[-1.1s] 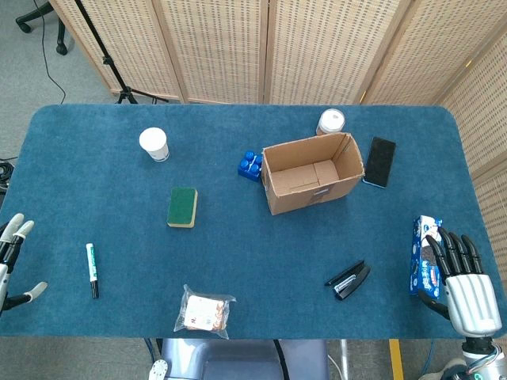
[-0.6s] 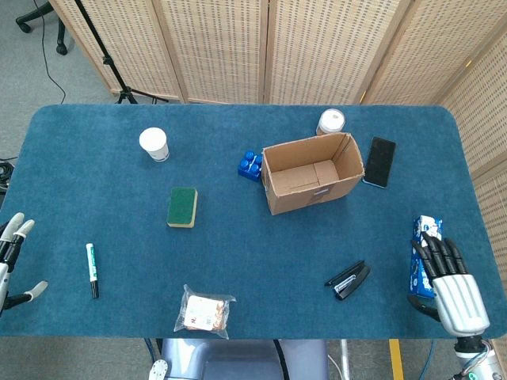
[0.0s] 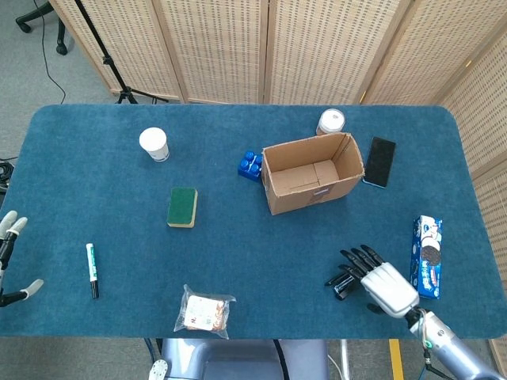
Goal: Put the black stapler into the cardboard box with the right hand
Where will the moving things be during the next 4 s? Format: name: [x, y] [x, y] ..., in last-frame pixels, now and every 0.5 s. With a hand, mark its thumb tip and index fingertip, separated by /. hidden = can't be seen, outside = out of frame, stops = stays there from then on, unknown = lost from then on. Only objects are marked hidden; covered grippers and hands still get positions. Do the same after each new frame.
black stapler: [349, 280] [350, 282] [350, 281] [347, 248] [346, 177] [320, 169] [307, 170] [292, 176] [290, 176]
left robot hand: [43, 281]/[26, 218] [42, 280]/[25, 217] [42, 280]/[24, 217] [41, 280]/[22, 217] [39, 281]/[19, 218] [39, 279]/[21, 216] [38, 277]/[19, 214] stops
right robot hand: [368, 306]/[339, 267] [359, 297]/[337, 266] [354, 292]/[339, 266] [351, 262]/[341, 234] [349, 191]/[346, 159] [321, 181]/[316, 149] [313, 181]/[304, 143] [321, 187]/[309, 134] [360, 223]/[353, 170]

